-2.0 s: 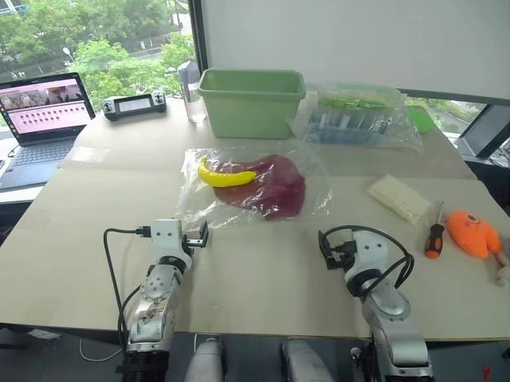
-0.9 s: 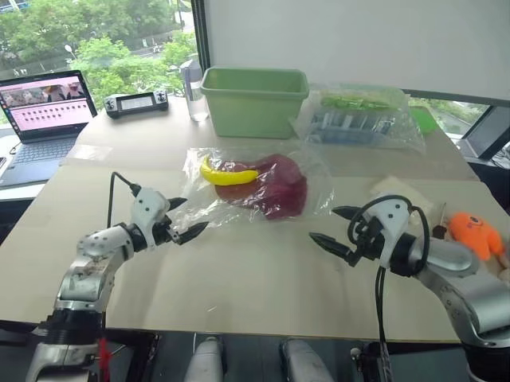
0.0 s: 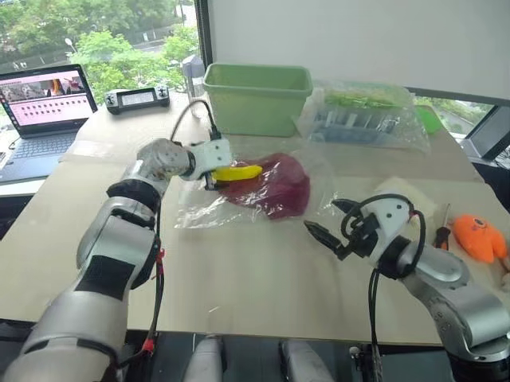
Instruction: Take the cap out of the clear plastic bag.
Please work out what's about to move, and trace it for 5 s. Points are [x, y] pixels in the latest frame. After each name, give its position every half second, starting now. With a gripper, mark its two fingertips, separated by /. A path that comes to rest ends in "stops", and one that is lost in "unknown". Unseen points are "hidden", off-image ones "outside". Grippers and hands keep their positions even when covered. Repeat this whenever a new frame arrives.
yellow banana: [230, 172] [229, 178] [125, 156] [90, 171] [82, 181] [75, 191] [73, 193] [67, 197] [71, 198] [75, 194] [79, 194]
clear plastic bag: [257, 184] [257, 184] [257, 184] [255, 184] [251, 184] [248, 184] [247, 184] [237, 177] [240, 169] [232, 236] [242, 219]
dark red cap: [269, 185] [269, 185] [269, 185] [267, 184] [264, 184] [261, 184] [261, 184] [251, 174] [250, 167] [241, 222] [246, 206]
left gripper: [220, 165]/[222, 185] [221, 177]/[223, 189] [120, 164]/[131, 169] [112, 171]/[124, 180] [146, 170]/[159, 187] [181, 168]/[194, 195] [183, 193]/[187, 224] [182, 193]/[187, 224] [179, 199]/[186, 231] [183, 197]/[189, 229] [191, 200]/[195, 232]
right gripper: [304, 221]/[331, 201] [316, 212]/[348, 195] [302, 204]/[330, 182] [291, 209]/[314, 188] [280, 215]/[303, 202] [269, 222]/[292, 215] [262, 228]/[269, 225] [252, 194]/[257, 190] [260, 190]/[265, 186] [280, 251]/[284, 247] [304, 203]/[317, 199]

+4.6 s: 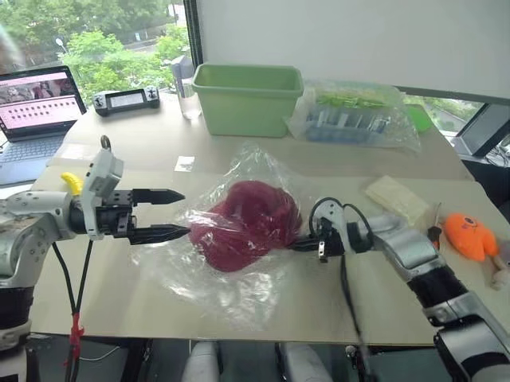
yellow banana: [75, 194] [80, 194] [84, 193] stops
clear plastic bag: [233, 237] [245, 215] [253, 196] [249, 192] [249, 191] [243, 189] stops
dark red cap: [245, 224] [246, 202] [248, 184] [248, 184] [249, 181] [244, 174] [242, 171] stops
left gripper: [186, 197]/[191, 230] [192, 200]/[197, 233] [202, 202]/[205, 235] [223, 199]/[221, 234] [228, 207]/[225, 241] [238, 233]/[233, 267] [234, 243]/[236, 272] [225, 231]/[226, 248] [215, 219]/[216, 225] [213, 197]/[217, 211] [214, 178]/[221, 208]
right gripper: [288, 247]/[291, 244] [308, 192]/[324, 188] [313, 169]/[336, 159] [268, 251]/[277, 218] [264, 227]/[271, 209] [251, 200]/[260, 187] [246, 191]/[256, 178] [248, 196]/[260, 176] [250, 201]/[263, 175] [259, 216]/[272, 187] [272, 226]/[286, 197]

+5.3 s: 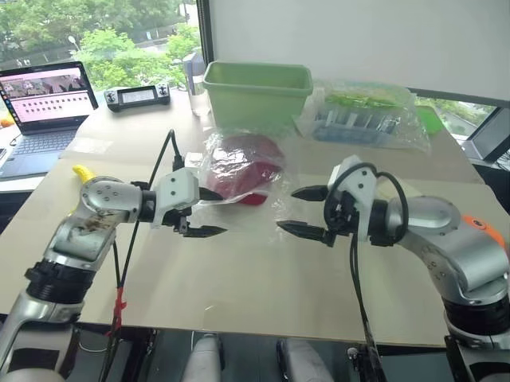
clear plastic bag: [243, 186] [248, 185] [253, 183] [250, 183] [253, 182] [256, 182] [258, 181] [257, 180] [259, 181] [266, 189] [280, 195]
dark red cap: [245, 169] [249, 169] [253, 169] [249, 170] [251, 172] [254, 173] [256, 174] [256, 173] [262, 182] [283, 231] [320, 254]
left gripper: [224, 198]/[227, 230] [243, 189]/[242, 193] [271, 171]/[269, 175] [270, 169]/[269, 174] [284, 171]/[283, 175] [298, 173]/[297, 177] [306, 174]/[305, 177] [301, 171]/[301, 175] [303, 175]/[302, 178] [310, 188]/[308, 191] [311, 193]/[310, 197]
right gripper: [276, 223]/[291, 194] [280, 242]/[294, 216] [253, 220]/[260, 216] [280, 201]/[284, 197] [274, 202]/[279, 198] [269, 204]/[274, 199] [264, 203]/[270, 198] [261, 197]/[268, 193] [273, 208]/[278, 204] [305, 264]/[309, 259] [349, 293]/[353, 289]

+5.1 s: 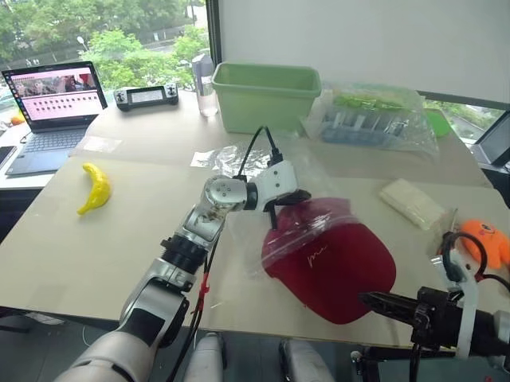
clear plastic bag: [283, 197] [294, 197] [359, 208] [320, 196] [308, 178] [308, 182] [308, 182] [311, 181] [312, 186] [301, 189] [277, 189]
dark red cap: [328, 258] [353, 259] [409, 267] [350, 255] [325, 226] [324, 222] [328, 223] [331, 228] [351, 241] [394, 199] [400, 98]
left gripper: [311, 194]/[310, 197] [307, 188]/[306, 191] [313, 191]/[312, 193] [330, 160]/[329, 163] [303, 143]/[304, 154] [313, 189]/[319, 232] [320, 188]/[317, 228] [321, 173]/[316, 193] [322, 181]/[319, 186] [309, 194]/[308, 198] [276, 209]/[274, 212]
right gripper: [359, 298]/[363, 294] [385, 310]/[389, 306] [439, 330]/[443, 327] [376, 310]/[380, 307] [346, 262]/[349, 259] [339, 257]/[342, 254] [343, 260]/[346, 257] [345, 269]/[348, 266] [361, 297]/[364, 294] [401, 263]/[406, 258] [393, 163]/[400, 158]

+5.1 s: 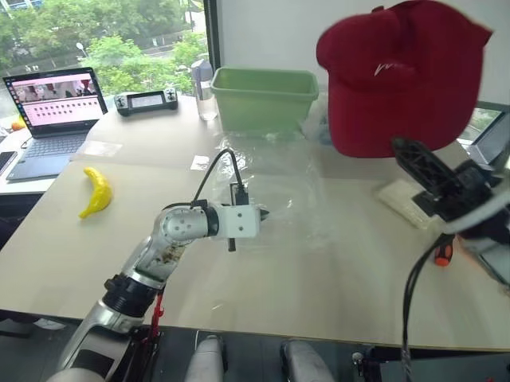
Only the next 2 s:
clear plastic bag: [273, 189] [269, 189] [265, 187] [257, 186] [255, 187]
dark red cap: [401, 78] [349, 169] [345, 173] [339, 172] [340, 173]
left gripper: [269, 212]/[268, 215] [263, 212]/[261, 215] [263, 214]/[267, 235] [214, 196]/[232, 218] [143, 161]/[175, 159]
right gripper: [391, 143]/[398, 138] [349, 196]/[354, 192] [375, 198]/[379, 194] [380, 211]/[395, 209] [364, 222]/[396, 224]

